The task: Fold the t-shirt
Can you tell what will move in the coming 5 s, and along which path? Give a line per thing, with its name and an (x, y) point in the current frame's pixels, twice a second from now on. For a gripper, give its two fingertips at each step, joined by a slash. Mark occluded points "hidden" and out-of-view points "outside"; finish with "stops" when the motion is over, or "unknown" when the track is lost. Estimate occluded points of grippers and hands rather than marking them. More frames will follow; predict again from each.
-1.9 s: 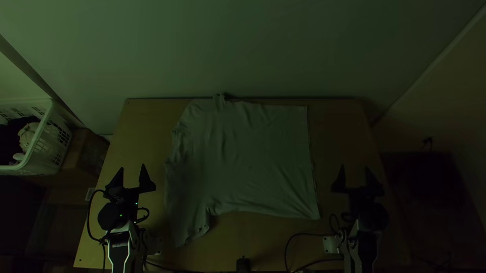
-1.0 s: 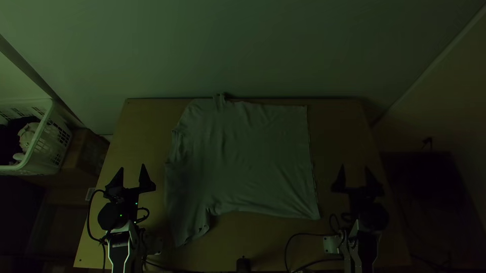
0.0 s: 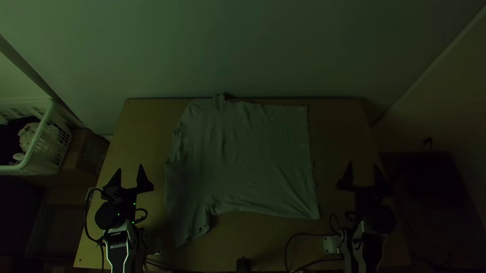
robot's left gripper: (120, 169)/(144, 164) (114, 143)/(141, 142) (121, 96)/(150, 98) (140, 69)/(166, 71) (158, 74)/(179, 75) (169, 88)/(187, 90) (175, 99)/(192, 101) (180, 105)/(196, 107) (181, 104)/(198, 107) (178, 104)/(194, 106) (176, 103)/(193, 105)
robot's right gripper: (349, 159)/(376, 163) (367, 128)/(397, 132) (368, 100)/(399, 102) (352, 88)/(380, 89) (336, 83)/(360, 84) (321, 91)/(341, 94) (318, 93)/(338, 96) (318, 93)/(338, 97) (313, 97)/(332, 102) (300, 99)/(317, 103) (295, 103)/(311, 108)

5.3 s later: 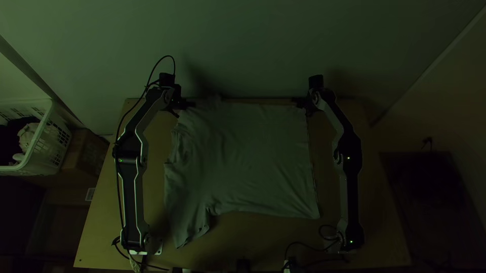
light grey t-shirt: (238, 164) (237, 165) (237, 166) (237, 168) (236, 171) (235, 174) stops
robot's left gripper: (175, 104)/(192, 106) (173, 103)/(190, 103) (173, 112)/(190, 112) (179, 115)/(179, 115) (177, 123)/(177, 123) (173, 138)/(173, 138) (165, 154)/(183, 155) (159, 153)/(179, 155) (150, 181)/(172, 184) (155, 214)/(177, 213) (160, 218)/(181, 218)
robot's right gripper: (294, 103)/(310, 108) (295, 103)/(311, 106) (300, 106)/(317, 109) (301, 113)/(319, 115) (300, 125)/(319, 127) (302, 139)/(321, 140) (305, 149)/(325, 150) (317, 151)/(339, 154) (321, 171)/(344, 172) (312, 190)/(334, 195) (309, 197)/(331, 201)

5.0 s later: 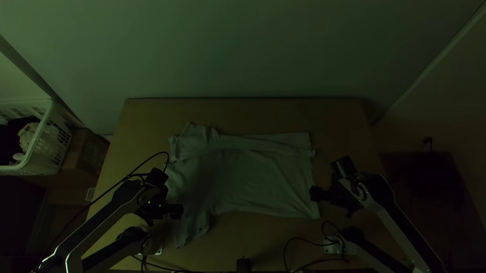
light grey t-shirt: (235, 177) (235, 177) (235, 177) (235, 175) (235, 168) (236, 160) (238, 152) stops
robot's left gripper: (160, 218)/(181, 218) (163, 215)/(183, 218) (162, 210)/(182, 212) (159, 204)/(179, 204) (151, 188)/(172, 188) (154, 162)/(175, 162) (160, 145)/(179, 144) (163, 131)/(182, 130) (159, 128)/(173, 124) (156, 150)/(167, 146) (160, 158)/(169, 153)
robot's right gripper: (309, 197)/(331, 201) (309, 210)/(331, 212) (307, 215)/(329, 216) (304, 208)/(326, 207) (306, 191)/(328, 191) (303, 171)/(324, 172) (300, 149)/(320, 151) (300, 128)/(319, 131) (313, 115)/(332, 118) (319, 111)/(340, 115) (319, 111)/(341, 115)

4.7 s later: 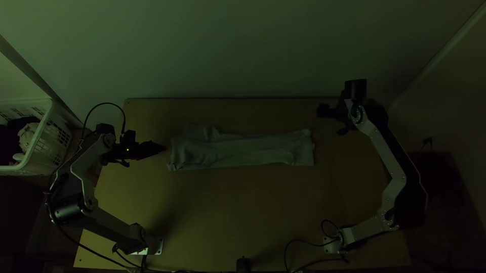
light grey t-shirt: (238, 149) (238, 149) (241, 149) (243, 149) (216, 149) (182, 149) (185, 148) (196, 148) (208, 148) (214, 148) (215, 149)
robot's left gripper: (157, 153)/(167, 149) (163, 159)/(172, 154) (181, 157)/(190, 153) (192, 155)/(204, 152) (163, 155)/(177, 150) (116, 147)/(134, 143) (134, 132)/(155, 137) (171, 131)/(191, 138) (202, 137)/(220, 146) (226, 139)/(243, 149) (217, 122)/(237, 130)
robot's right gripper: (320, 110)/(342, 114) (319, 112)/(341, 115) (317, 116)/(339, 119) (317, 123)/(339, 126) (316, 126)/(337, 129) (315, 129)/(337, 132) (318, 131)/(340, 134) (323, 135)/(345, 139) (327, 137)/(348, 142) (325, 140)/(346, 144) (325, 135)/(347, 139)

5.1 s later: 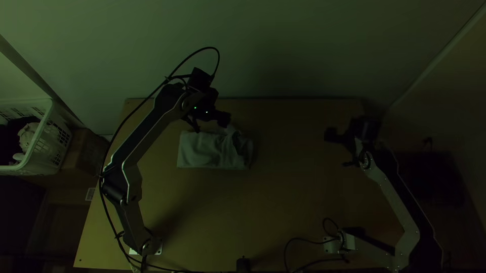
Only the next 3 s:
robot's left gripper: (211, 116)/(231, 123) (158, 94)/(182, 98) (117, 104)/(145, 106) (113, 141)/(140, 141) (120, 159)/(146, 159) (128, 165)/(152, 165) (128, 165)/(152, 165)
robot's right gripper: (328, 127)/(350, 131) (350, 100)/(379, 102) (368, 116)/(401, 117) (352, 149)/(382, 149) (344, 159)/(371, 159) (330, 164)/(353, 164) (332, 163)/(355, 164)

